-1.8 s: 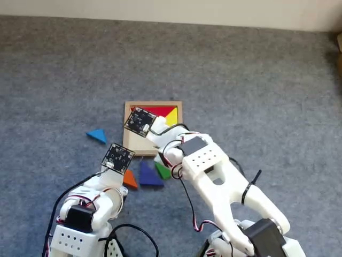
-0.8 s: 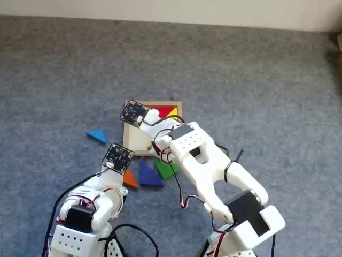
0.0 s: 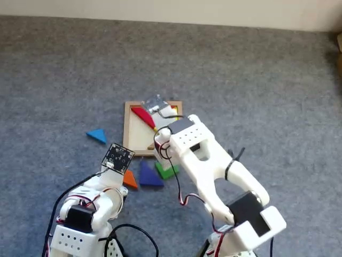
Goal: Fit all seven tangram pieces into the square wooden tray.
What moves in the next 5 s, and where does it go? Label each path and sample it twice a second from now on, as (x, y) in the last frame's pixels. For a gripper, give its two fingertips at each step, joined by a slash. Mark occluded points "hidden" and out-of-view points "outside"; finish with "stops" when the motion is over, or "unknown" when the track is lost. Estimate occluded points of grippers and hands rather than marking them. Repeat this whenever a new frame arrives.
green square piece: (167, 169) (167, 169) (167, 169) hidden hidden (166, 170) (164, 159) (149, 128) (144, 128) hidden hidden
right gripper: (162, 156)/(177, 150) (158, 164)/(175, 156) (155, 172)/(173, 161) (157, 176)/(174, 164) (159, 178)/(175, 165) (160, 176)/(174, 164) (158, 165)/(172, 153) (143, 135)/(156, 123) (139, 136)/(152, 123) (139, 137)/(153, 125) (140, 138)/(153, 127)

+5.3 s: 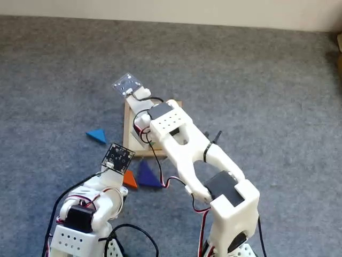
green square piece: hidden hidden hidden hidden (152, 140) hidden (159, 147) stops
purple triangle: (148, 177) (148, 177) (148, 177) (148, 177) (148, 177) (148, 178) (150, 182) stops
square wooden tray: (153, 128) (153, 128) (153, 128) (153, 128) (153, 129) (154, 131) (158, 135) stops
red triangle: hidden (153, 114) (153, 114) (153, 114) (153, 114) (154, 115) (155, 120) stops
yellow triangle: hidden hidden (169, 128) hidden hidden (171, 129) (173, 133) stops
light brown triangle: (162, 146) (162, 146) hidden hidden (166, 146) hidden (172, 153) stops
right gripper: (141, 139)/(154, 127) (141, 140)/(154, 129) (140, 143)/(154, 131) (145, 138)/(159, 127) (148, 139)/(162, 128) (152, 144)/(167, 134) (170, 139)/(184, 129) (187, 159)/(201, 151) (195, 177)/(210, 169) (195, 182)/(211, 172) (206, 166)/(227, 161)

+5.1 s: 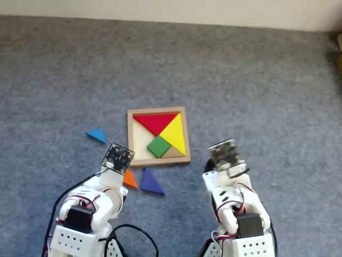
left gripper: (111, 177)/(116, 179) (111, 177)/(116, 179) (111, 177)/(116, 179) (112, 178)/(117, 180) (91, 172)/(97, 173) (83, 171)/(88, 172) (79, 163)/(88, 164) (76, 151)/(88, 153) (79, 142)/(102, 145) (82, 142)/(104, 136) (85, 140)/(103, 131)
right gripper: (209, 163)/(231, 158) (214, 173)/(254, 176) (214, 181)/(256, 180) stops

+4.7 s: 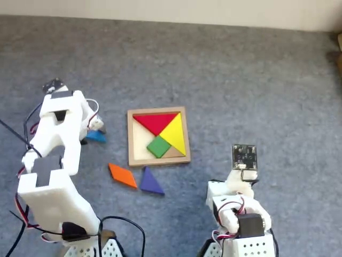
light blue triangle: (97, 136) (95, 134) (90, 131) (100, 128) (129, 129) (142, 133) (145, 135) (146, 138) stops
left gripper: (83, 142)/(105, 132) (87, 138)/(102, 130) (82, 133)/(99, 127) (93, 129)/(110, 125) (122, 128)/(139, 129) (137, 131)/(153, 135) (138, 133)/(155, 138) (139, 134)/(157, 138) (138, 132)/(156, 134) (134, 128)/(153, 131) (126, 148)/(145, 151)

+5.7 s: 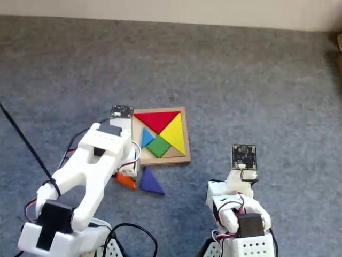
orange parallelogram: (122, 177) (104, 171) (94, 167) (89, 165) (85, 164) (91, 162) (101, 156) (108, 151) (107, 151) (101, 151) (99, 150)
left gripper: (114, 176)/(134, 179) (96, 170)/(115, 173) (85, 164)/(103, 168) (76, 164)/(98, 167) (65, 168)/(95, 170) (77, 164)/(99, 166) (90, 154)/(109, 158) (99, 144)/(121, 150) (101, 146)/(124, 154) (94, 144)/(115, 153) (91, 144)/(110, 151)

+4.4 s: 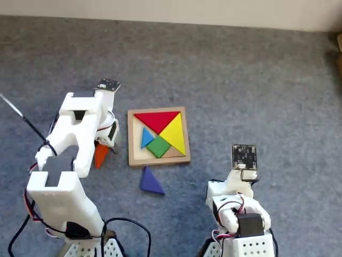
orange parallelogram: (102, 151) (99, 151) (97, 150) (96, 150) (96, 150) (98, 149) (99, 147) (116, 132) (132, 130) (136, 132) (137, 132)
left gripper: (95, 145)/(116, 153) (92, 144)/(111, 151) (88, 144)/(106, 149) (86, 143)/(103, 148) (86, 143)/(105, 148) (90, 146)/(108, 152) (91, 144)/(108, 150) (108, 129)/(125, 134) (123, 128)/(141, 133) (126, 131)/(146, 135) (119, 134)/(136, 137)

